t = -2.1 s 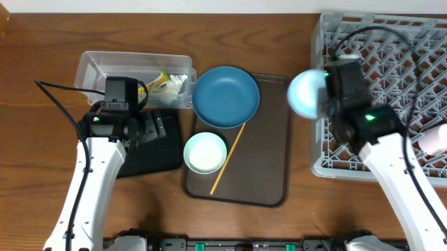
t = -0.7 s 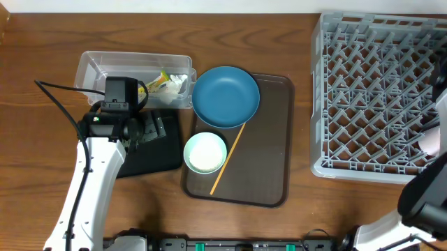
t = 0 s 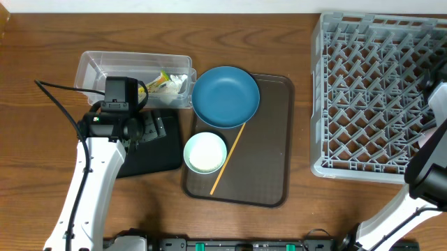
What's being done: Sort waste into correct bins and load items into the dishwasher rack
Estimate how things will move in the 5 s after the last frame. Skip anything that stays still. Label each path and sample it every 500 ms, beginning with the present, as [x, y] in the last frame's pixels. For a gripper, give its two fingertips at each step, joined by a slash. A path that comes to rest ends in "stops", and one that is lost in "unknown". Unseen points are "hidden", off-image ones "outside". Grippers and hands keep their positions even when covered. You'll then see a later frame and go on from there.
robot's right gripper: outside outside outside outside [383, 75]/[383, 75] [357, 103]/[357, 103] [362, 124]/[362, 124] [367, 122]/[367, 122] [364, 125]/[364, 125] [363, 125]/[363, 125] [362, 133]/[362, 133]

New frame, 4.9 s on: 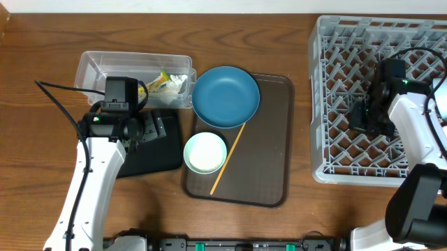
grey dishwasher rack: [383, 101] [381, 107] stops
robot's right gripper: [362, 131]/[362, 131] [361, 138]/[361, 138] [361, 141]/[361, 141] [360, 136]/[361, 136] [350, 139]/[353, 140] [335, 155]/[337, 156] [323, 162]/[325, 162] [320, 161]/[322, 162] [324, 119]/[328, 119] [262, 94]/[272, 93] [253, 107]/[260, 106]

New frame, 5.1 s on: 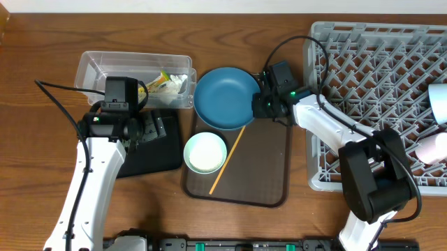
blue plate: [227, 98] [229, 112] [271, 72] [383, 45] [429, 38] [431, 43] [434, 48] [428, 51] [430, 53] [442, 50] [443, 42]
mint green bowl: [205, 153] [203, 165] stops
white rice: [206, 154] [204, 165] stops
wooden chopstick: [228, 158] [242, 167] stops
robot's right gripper: [257, 107]/[259, 107] [262, 108]/[262, 108] [317, 71]/[317, 71] [435, 56]/[435, 56] outside outside outside [436, 52]/outside [443, 41]/outside [412, 71]/[437, 71] [395, 84]/[419, 87]

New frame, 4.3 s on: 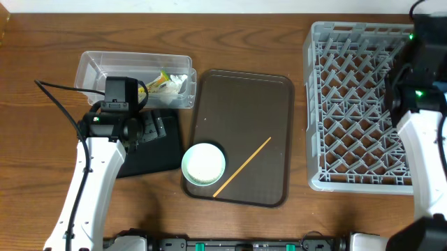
blue plate: [441, 53] [443, 45] [444, 37] [444, 33] [444, 33] [444, 33] [441, 35] [437, 36] [433, 38] [443, 28] [441, 31]
robot's right gripper: [439, 54]/outside [397, 83]/[421, 85] [389, 82]/[412, 87] [426, 64]/[442, 77] outside outside outside outside outside outside outside

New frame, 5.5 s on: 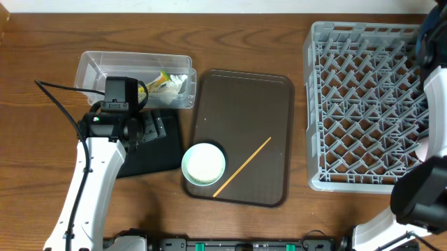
blue plate: [436, 36] hidden hidden [431, 53] [427, 56] stops
robot's left gripper: [124, 134]/[157, 125] [124, 134]/[157, 125] [124, 134]/[157, 125] [124, 134]/[157, 125] [124, 134]/[157, 125] [124, 134]/[157, 125] [124, 131]/[157, 123] [123, 129]/[158, 120] [145, 130]/[176, 124] [199, 150]/[226, 158] [217, 162]/[239, 172]
robot's right gripper: outside outside [440, 28]/[441, 28] [434, 40]/[442, 37] [413, 34]/outside [351, 85]/[386, 84] [335, 108]/[368, 112] [328, 110]/[361, 113] stops

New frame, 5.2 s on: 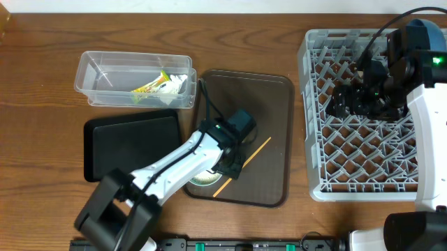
mint green bowl: [203, 165] [206, 160] [205, 155] [189, 145] [153, 131] [152, 132] [149, 126] [148, 125] [147, 127] [145, 126] [147, 121]
white rice: [204, 165] [206, 161] [206, 156] hidden [153, 133] [145, 142] [147, 147] stops
robot's left gripper: [221, 166]/[235, 172] [226, 166]/[232, 168] [226, 165]/[227, 165] [215, 148]/[216, 148] [169, 125]/[170, 125] [154, 124]/[155, 124] [145, 118]/[145, 117] [137, 115]/[136, 115] [137, 118]/[137, 117] [136, 115]/[136, 114] [149, 114]/[149, 113]

